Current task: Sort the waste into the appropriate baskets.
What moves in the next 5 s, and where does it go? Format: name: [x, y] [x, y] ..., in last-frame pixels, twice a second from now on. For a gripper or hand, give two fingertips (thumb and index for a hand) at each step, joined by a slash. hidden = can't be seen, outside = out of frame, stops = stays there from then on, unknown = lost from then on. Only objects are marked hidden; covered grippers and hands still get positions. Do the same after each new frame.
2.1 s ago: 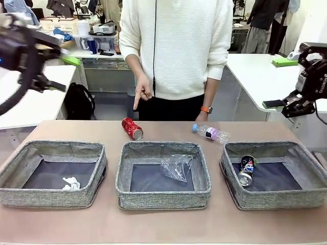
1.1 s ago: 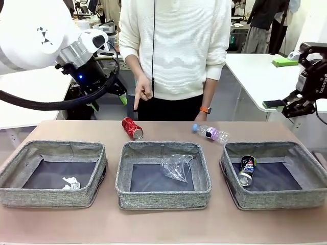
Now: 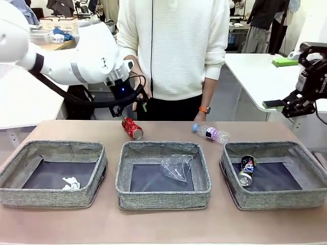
crushed red can: [132, 129] [132, 129] [132, 129] [132, 129] [132, 129] [133, 129] [133, 129] [123, 122] [101, 104] [96, 100] [111, 85]
hand on the left: [148, 98]/[133, 110] [148, 100]/[134, 111] [147, 100]/[134, 112] [147, 100]/[134, 112] [146, 101]/[134, 112] [146, 101]/[134, 112] [145, 101]/[134, 112] [145, 102]/[135, 113] [140, 113]/[136, 120] [128, 121]/[124, 126] [124, 122]/[120, 128]
hand on the right: [194, 122]/[197, 129] [194, 122]/[197, 129] [193, 123]/[197, 129] [193, 123]/[197, 129] [193, 123]/[196, 129] [193, 123]/[196, 129] [193, 123]/[196, 129] [192, 123]/[195, 129] [185, 122]/[188, 128] [180, 121]/[183, 127] [181, 121]/[184, 127]
robot's left gripper: [144, 111]/[125, 121] [142, 112]/[126, 123] [141, 118]/[126, 130] [140, 124]/[125, 134] [141, 127]/[128, 135] [136, 129]/[129, 134] [137, 129]/[129, 134] [127, 124]/[118, 129] [106, 96]/[92, 99] [109, 101]/[95, 102] [141, 99]/[124, 101]

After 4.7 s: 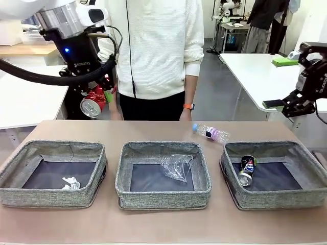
crushed red can: [96, 100] [121, 75] [147, 50] [167, 30] [168, 29] [168, 30] [168, 30] [168, 30] [168, 30] [187, 60] [212, 98]
hand on the left: [122, 121]/[119, 128] [125, 122]/[121, 128] [127, 122]/[124, 128] [130, 122]/[127, 129] [136, 122]/[132, 129] stops
hand on the right: [179, 120]/[182, 127] [182, 121]/[185, 127] [185, 121]/[188, 127] [189, 122]/[191, 128] [193, 122]/[196, 128] [196, 115]/[197, 121] [210, 100]/[213, 107] [230, 109]/[255, 120] [231, 112]/[258, 125] stops
robot's left gripper: [109, 100]/[95, 101] [171, 85]/[150, 88] [179, 50]/[157, 52] [181, 39]/[159, 42] [182, 38]/[159, 41] [182, 38]/[159, 41] [182, 38]/[159, 41] [182, 38]/[159, 41] [182, 38]/[159, 41] [183, 39]/[160, 42] [216, 95]/[197, 96]
robot's right gripper: [266, 104]/[274, 64] [266, 104]/[274, 64] [266, 104]/[274, 64] [266, 104]/[274, 64] [266, 104]/[274, 64] [266, 104]/[274, 64] [266, 104]/[274, 64] [266, 104]/[274, 64] [266, 104]/[274, 64] [267, 104]/[275, 65] outside

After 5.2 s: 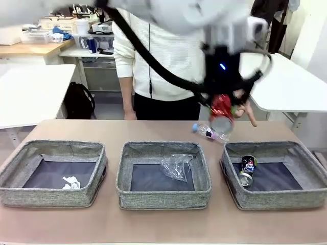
crushed red can: [221, 113] [251, 128] [266, 145] [258, 166] [277, 180] [288, 185] stops
hand on the left: [137, 120]/[133, 127] [137, 121]/[133, 127] [136, 121]/[133, 128] outside [135, 121]/[131, 128] [132, 121]/[128, 128] [127, 121]/[123, 128] [122, 121]/[118, 127] [121, 121]/[118, 127] [129, 121]/[125, 128] [138, 122]/[134, 128]
hand on the right: [231, 113]/[255, 126] [230, 114]/[254, 127] [228, 114]/[252, 128] [227, 114]/[250, 128] [225, 114]/[248, 127] [214, 115]/[232, 127] [197, 118]/[207, 127] [184, 121]/[187, 127] [184, 121]/[188, 127] [188, 122]/[191, 128] [193, 122]/[196, 128]
robot's left gripper: [232, 118]/[215, 117] [273, 132]/[255, 128] [273, 139]/[258, 132] [275, 140]/[255, 131] [282, 138]/[252, 125] [264, 134]/[232, 119] [215, 120]/[185, 105] [173, 93]/[141, 84] [143, 70]/[109, 81] [89, 50]/[75, 90] [53, 56]/[56, 96]
robot's right gripper: outside outside outside outside outside outside outside outside [297, 115]/[294, 80] [239, 91]/[236, 54] [236, 82]/[237, 44]

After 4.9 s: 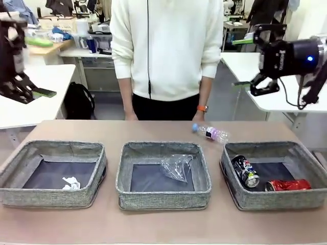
hand on the right: [192, 122]/[196, 128] [195, 122]/[198, 129] [194, 122]/[197, 129] [193, 114]/[195, 121] [192, 99]/[193, 108] [188, 98]/[202, 111] stops
robot's right gripper: [233, 84]/[233, 46] [232, 85]/[232, 47] [232, 85]/[232, 47] [232, 85]/[232, 47] [232, 85]/[232, 47] [232, 85]/[232, 47] [232, 103]/[221, 72] [255, 107]/[229, 101] [266, 101]/[239, 102] [267, 104]/[247, 114] [244, 107]/[230, 118]

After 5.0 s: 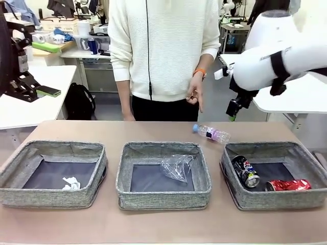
clear plastic bottle with blue cap: [212, 133] [212, 133] [212, 133] [212, 133] [213, 132] [214, 130] [244, 113] [247, 112] [239, 108] [218, 90] [181, 53]
hand on the left: [135, 121]/[131, 128] [135, 121]/[131, 128] [135, 121]/[130, 128] [134, 121]/[130, 128] [133, 121]/[130, 128] [133, 121]/[130, 128] [131, 122]/[127, 128] [119, 121]/[115, 128] [118, 122]/[115, 128] [119, 122]/[116, 128] [125, 122]/[121, 128]
hand on the right: [187, 99]/[202, 112] [187, 99]/[202, 112] [186, 99]/[201, 113] [186, 100]/[201, 114] [185, 100]/[200, 114] [186, 100]/[200, 114] [181, 102]/[177, 104] [183, 121]/[187, 127] [183, 121]/[186, 127] [183, 121]/[186, 127] [187, 121]/[190, 128]
robot's right gripper: [244, 107]/[230, 118] [225, 123]/[214, 132] [220, 128]/[210, 135] [216, 134]/[215, 135] [216, 132]/[215, 133] [218, 131]/[216, 133] [246, 116]/[243, 116] [251, 114]/[245, 113] [248, 117]/[241, 116] [231, 93]/[223, 92] [184, 57]/[175, 56]

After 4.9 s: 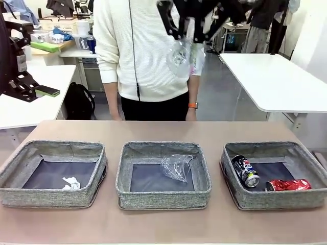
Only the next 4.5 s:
clear plastic bottle with blue cap: [185, 58] [165, 35] [162, 22] [163, 35] [163, 34] [163, 30] [163, 29] [163, 29] [163, 29] [160, 55]
hand on the left: [122, 122]/[119, 128] [134, 122]/[130, 128] [137, 122]/[133, 128] stops
hand on the right: [185, 121]/[189, 128] [192, 121]/[195, 128] [195, 122]/[198, 129] [195, 122]/[198, 129] [190, 119]/[192, 126] [184, 115]/[184, 122] [176, 115]/[179, 126] [166, 118]/[176, 136] stops
robot's right gripper: [192, 63]/[183, 61] [171, 39]/[162, 38] [168, 27]/[158, 26] [168, 40]/[159, 39] [169, 32]/[159, 31] [168, 32]/[159, 31] [168, 32]/[159, 31] [168, 32]/[159, 31] [168, 32]/[159, 31] [166, 47]/[158, 46]

